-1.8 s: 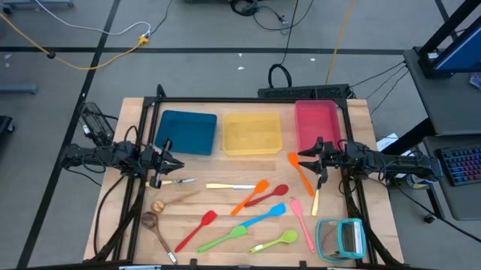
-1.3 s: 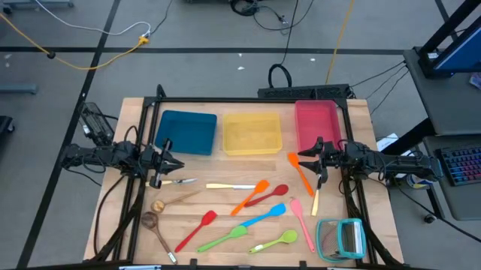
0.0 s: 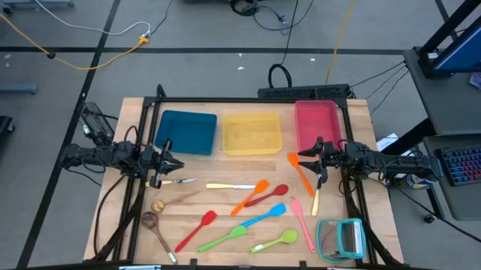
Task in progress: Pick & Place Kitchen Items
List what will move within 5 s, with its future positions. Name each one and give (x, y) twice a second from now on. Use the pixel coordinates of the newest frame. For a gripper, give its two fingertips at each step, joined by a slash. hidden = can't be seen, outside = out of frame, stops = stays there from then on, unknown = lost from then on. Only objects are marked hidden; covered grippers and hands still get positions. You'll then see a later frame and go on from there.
robot's left gripper: (184, 165)/(183, 167) (184, 165)/(183, 167) (184, 165)/(183, 167) (184, 165)/(183, 167) (184, 164)/(183, 166) (186, 163)/(186, 165) (187, 160)/(187, 162) (188, 154)/(187, 161) (194, 157)/(193, 166) (203, 166)/(202, 173) (205, 175)/(204, 182)
robot's right gripper: (298, 164)/(298, 156) (298, 164)/(298, 156) (298, 164)/(298, 156) (298, 164)/(298, 156) (298, 164)/(298, 156) (299, 163)/(298, 154) (304, 156)/(303, 147) (305, 139)/(308, 131) (300, 151)/(300, 143) (289, 159)/(288, 150) (262, 162)/(262, 152)

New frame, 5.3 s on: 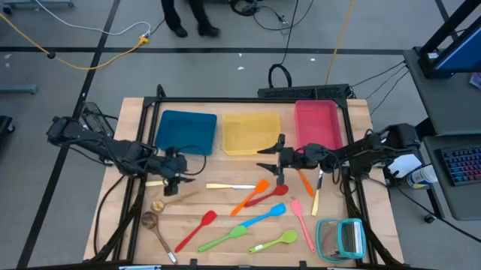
cream-handled knife: (171, 181) (171, 181) (171, 181) (172, 182) (172, 182) (181, 180) (193, 172) (196, 149) (191, 132) (189, 129) (187, 127)
robot's left gripper: (187, 172)/(187, 179) (165, 175)/(167, 181) (163, 178)/(163, 185) (157, 179)/(157, 186) (161, 182)/(161, 185) (172, 181)/(172, 183) (179, 167)/(179, 170) (179, 141)/(179, 144) (180, 130)/(180, 133) (178, 126)/(178, 129) (178, 126)/(177, 129)

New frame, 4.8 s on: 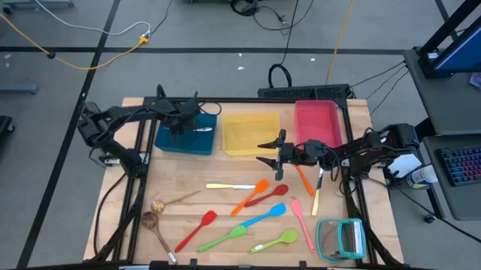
cream-handled knife: (231, 187) (231, 187) (231, 187) (231, 187) (231, 187) (231, 187) (231, 187) (231, 187) (231, 187) (231, 187) (215, 173)
robot's left gripper: (177, 127)/(177, 130) (177, 123)/(176, 126) (178, 120)/(177, 127) (178, 115)/(178, 122) (196, 133)/(196, 142) (212, 161)/(210, 169) (223, 175)/(220, 183) (220, 182)/(219, 189) (219, 182)/(219, 190) (217, 185)/(217, 188) (215, 178)/(215, 182)

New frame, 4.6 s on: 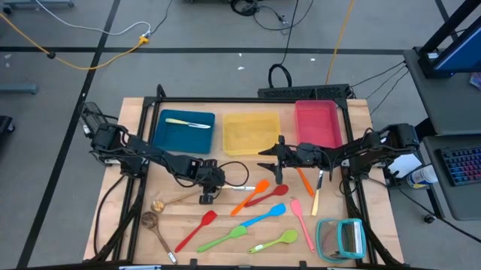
cream-handled knife: (231, 187) (211, 169) (192, 151) (182, 141) (175, 132) (180, 131) (187, 133) (188, 131) stops
robot's left gripper: (217, 185)/(217, 188) (211, 174)/(211, 178) (193, 151)/(193, 155) (175, 130)/(176, 134) (167, 129)/(167, 133) (177, 128)/(177, 132) (174, 130)/(174, 133) (179, 128)/(178, 131) (179, 126)/(178, 132) (183, 117)/(182, 122) (202, 121)/(203, 126)

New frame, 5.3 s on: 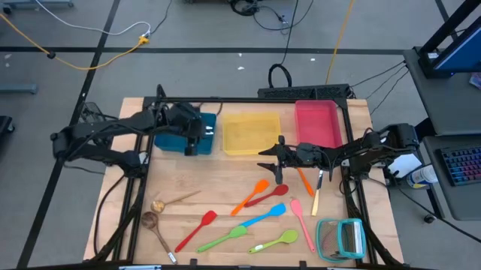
robot's left gripper: (210, 133)/(210, 138) (219, 153)/(218, 159) (215, 166)/(215, 171) (216, 174)/(216, 179) (219, 181)/(219, 186) (220, 180)/(220, 185) (226, 171)/(227, 176) (228, 160)/(228, 165) (228, 154)/(228, 159) stops
robot's right gripper: (257, 163)/(258, 153) (257, 163)/(258, 153) (257, 163)/(258, 153) (257, 163)/(258, 153) (257, 163)/(258, 153) (257, 163)/(258, 153) (257, 163)/(258, 153) (256, 156)/(258, 147) (246, 168)/(247, 159) (270, 198)/(276, 195) (299, 204)/(309, 204)

